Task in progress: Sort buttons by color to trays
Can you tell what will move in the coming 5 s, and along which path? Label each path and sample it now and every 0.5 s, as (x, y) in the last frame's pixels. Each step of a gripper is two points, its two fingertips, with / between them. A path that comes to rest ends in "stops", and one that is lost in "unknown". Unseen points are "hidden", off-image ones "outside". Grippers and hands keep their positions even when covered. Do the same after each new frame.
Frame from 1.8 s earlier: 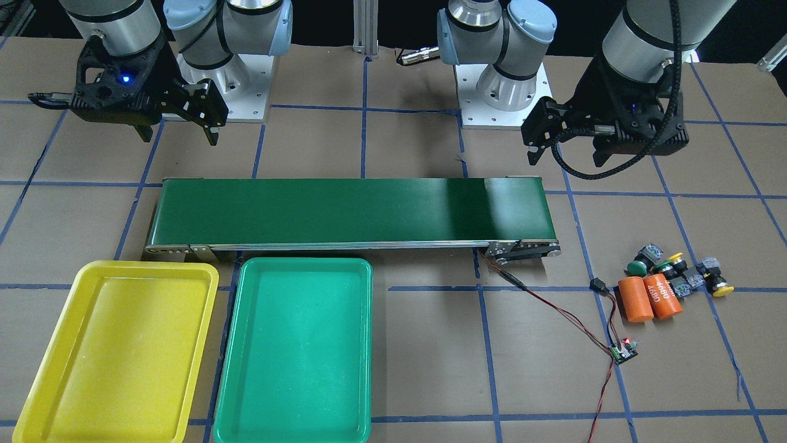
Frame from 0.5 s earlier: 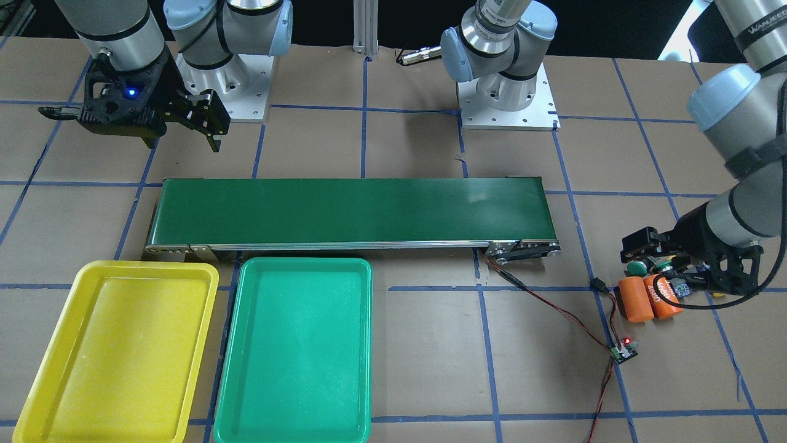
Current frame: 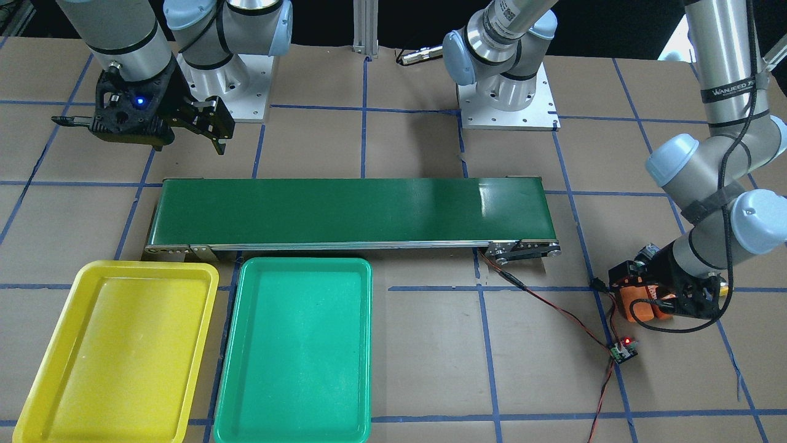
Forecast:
plain orange cylinder: (635, 299) (633, 301) (629, 300) (598, 264) (567, 229) (519, 198) (503, 196) (495, 198) (487, 197) (479, 197) (471, 197)
robot's left gripper: (653, 294)/(611, 288) (648, 298)/(609, 291) (635, 299)/(614, 296) (632, 291)/(608, 286) (581, 235)/(561, 219) (524, 202)/(513, 183) (517, 208)/(505, 184) (567, 228)/(539, 191) (661, 274)/(613, 246) (695, 290)/(651, 289) (690, 297)/(652, 302)

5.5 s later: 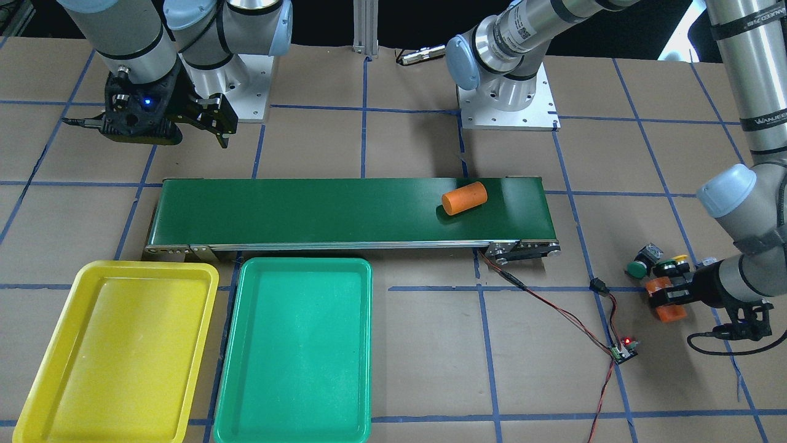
plain orange cylinder: (464, 198) (456, 199) (448, 199) (440, 200) (433, 202) (425, 203) (418, 203) (410, 203) (402, 203) (394, 204) (386, 204)
orange cylinder with white print: (665, 299) (617, 263) (569, 227) (534, 211) (510, 212) (492, 211) (483, 207) (473, 206) (463, 204) (453, 202) (443, 200)
robot's left gripper: (674, 300)/(649, 304) (666, 290)/(643, 292) (602, 237)/(576, 229) (525, 205)/(505, 187) (502, 214)/(488, 194) (516, 225)/(491, 192) (603, 246)/(567, 213) (649, 277)/(614, 245) (648, 286)/(619, 253) (648, 282)/(620, 250) (631, 267)/(619, 253)
robot's right gripper: (224, 143)/(169, 140) (229, 130)/(176, 127) (227, 129)/(174, 125) (226, 127)/(172, 123) (226, 130)/(172, 127) (225, 134)/(170, 130) (223, 137)/(167, 133) (222, 139)/(166, 136) (224, 158)/(170, 157) (222, 166)/(168, 165) (212, 163)/(155, 160)

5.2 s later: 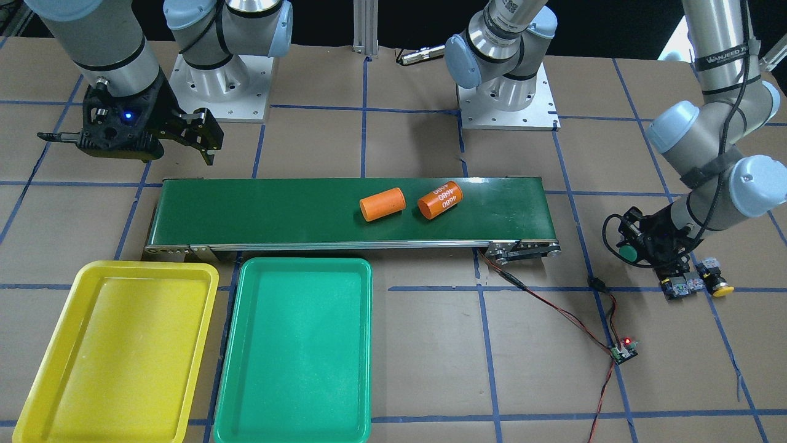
plain orange cylinder: (382, 204) (373, 204) (365, 204) (356, 204) (348, 204) (338, 204) (329, 204) (320, 204) (310, 205) (301, 205) (291, 205)
orange cylinder with white print: (439, 199) (433, 202) (426, 204) (417, 204) (408, 203) (399, 203) (390, 203) (381, 203) (372, 203) (363, 204) (354, 204)
green push button: (636, 246) hidden hidden hidden (480, 210) (474, 211) (465, 211) (456, 212) (447, 212) (439, 212) (430, 212)
robot's left gripper: (629, 259)/(616, 246) (555, 227)/(542, 212) (499, 215)/(487, 202) (530, 222)/(498, 196) (625, 244)/(593, 209) (708, 284)/(668, 254) (711, 302)/(678, 268) (697, 293)/(674, 255) (680, 289)/(660, 251) (682, 291)/(662, 253) (684, 291)/(666, 252)
robot's right gripper: (210, 160)/(152, 158) (208, 158)/(151, 155) (198, 157)/(142, 152) (190, 158)/(132, 152) stops

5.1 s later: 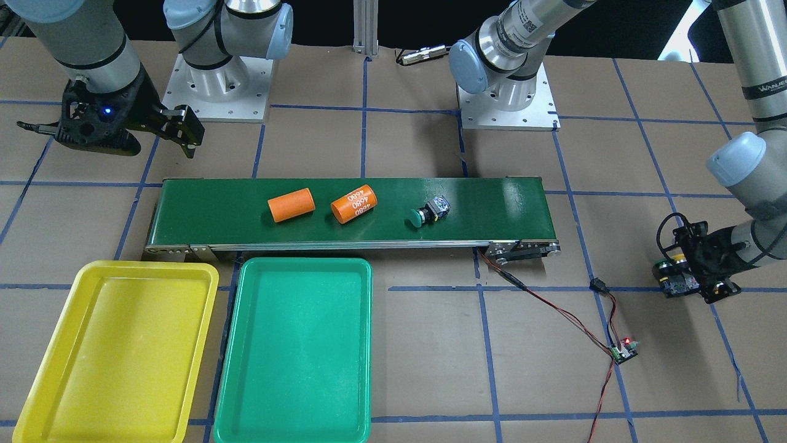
plain orange cylinder: (290, 206) (281, 206) (272, 206) (263, 206) (254, 206) (244, 206) (234, 206) (225, 206) (216, 206) (207, 206) (197, 206)
orange cylinder with white print: (353, 204) (344, 204) (335, 204) (326, 204) (317, 204) (308, 204) (298, 204) (289, 204) (280, 204) (272, 204) (263, 205)
green push button: (429, 212) (420, 212) (411, 212) (402, 212) (393, 212) (384, 212) (375, 212) (365, 213) (357, 213) (349, 213) (341, 213)
green push button: (669, 279) (670, 279) (670, 276) (668, 265) (633, 240) (559, 200) (512, 207) (472, 213) (463, 213) (454, 213) (446, 213)
robot's left gripper: (684, 292)/(666, 252) (683, 295)/(665, 256) (678, 300)/(660, 262) (676, 296)/(659, 263) (644, 250)/(619, 220) (568, 210)/(535, 193) (507, 207)/(472, 204) (489, 212)/(453, 213) (515, 210)/(472, 208) (622, 237)/(578, 220) (685, 275)/(647, 242)
robot's right gripper: (190, 153)/(134, 147) (189, 155)/(132, 148) (186, 160)/(129, 153) (185, 163)/(127, 155) (185, 162)/(128, 155) (192, 162)/(137, 154) (196, 169)/(152, 145) (207, 172)/(185, 138) (223, 177)/(206, 141) (249, 179)/(230, 142) (265, 179)/(245, 143)

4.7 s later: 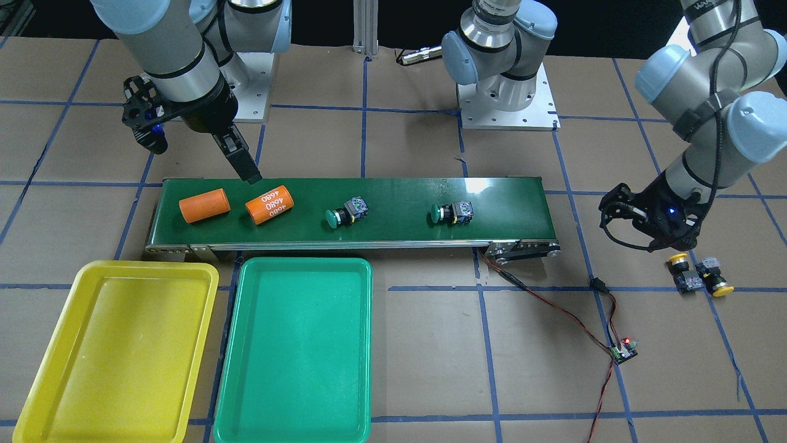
plain orange cylinder: (204, 206) (194, 206) (185, 206) (177, 207) (168, 212) (159, 217) (150, 224) (134, 233) (110, 241) (92, 246) (92, 246)
orange cylinder with white print: (269, 204) (260, 205) (252, 206) (243, 207) (234, 209) (225, 211) (214, 212) (203, 212) (193, 212) (183, 212) (173, 211)
green push button: (347, 213) (338, 213) (329, 213) (321, 213) (311, 213) (302, 214) (295, 222) (290, 244) (285, 275) (280, 299) (280, 299)
green push button: (451, 213) (443, 213) (435, 213) (427, 214) (418, 214) (409, 214) (399, 214) (390, 214) (381, 214) (372, 214) (363, 214)
yellow push button: (682, 272) (682, 272) (682, 272) (683, 272) (686, 270) (689, 269) (667, 252) (615, 229) (549, 215) (497, 206) (486, 212)
robot's left gripper: (645, 248)/(602, 226) (698, 282)/(664, 247) (705, 291)/(680, 254) (702, 291)/(680, 253) (699, 292)/(677, 255) (696, 293)/(677, 262) (692, 268)/(664, 240) (615, 230)/(579, 214) (529, 203)/(494, 200) (514, 202)/(479, 204) (554, 213)/(511, 215)
robot's right gripper: (255, 179)/(236, 142) (269, 180)/(250, 143) (297, 204)/(278, 169) (309, 213)/(289, 178) (317, 222)/(298, 188) (315, 225)/(297, 193) (309, 222)/(301, 207) (308, 254)/(298, 239) (289, 288)/(280, 271) (286, 292)/(266, 255) (280, 262)/(258, 224)

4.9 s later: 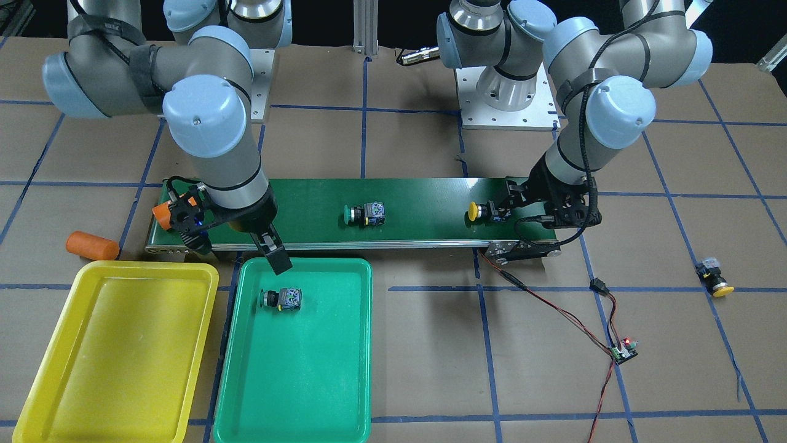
orange cylinder with white print: (175, 212) (166, 210) (156, 210) (126, 219) (101, 226) stops
green push button: (364, 214) (354, 214) (345, 214) (336, 214) (327, 214) (318, 214) (309, 214) (299, 215) (289, 218) (293, 246) (297, 273)
yellow push button: (487, 212) (479, 212) (470, 212) (462, 212) (453, 212) (444, 212) (434, 212) (425, 212) (416, 213) (407, 213) (397, 213)
yellow push button: (714, 277) (714, 277) (714, 277) (714, 277) (714, 277) (710, 277) (706, 278) (704, 277) (699, 274) (641, 253) (583, 232)
robot's left gripper: (544, 211)/(501, 213) (644, 232)/(599, 222) (714, 270)/(674, 240) (741, 289)/(710, 253) (735, 301)/(706, 265) (725, 293)/(697, 258) (722, 287)/(696, 251) (718, 287)/(688, 255) (707, 280)/(686, 264) (693, 267)/(674, 256) (595, 229)/(574, 224)
robot's right gripper: (281, 268)/(260, 230) (280, 243)/(259, 205) (287, 237)/(265, 199) (304, 230)/(289, 191) (315, 225)/(302, 187) (316, 224)/(303, 185) (314, 226)/(301, 188) (311, 228)/(300, 193) (297, 223)/(292, 207) (294, 247)/(290, 230) (303, 283)/(299, 266)

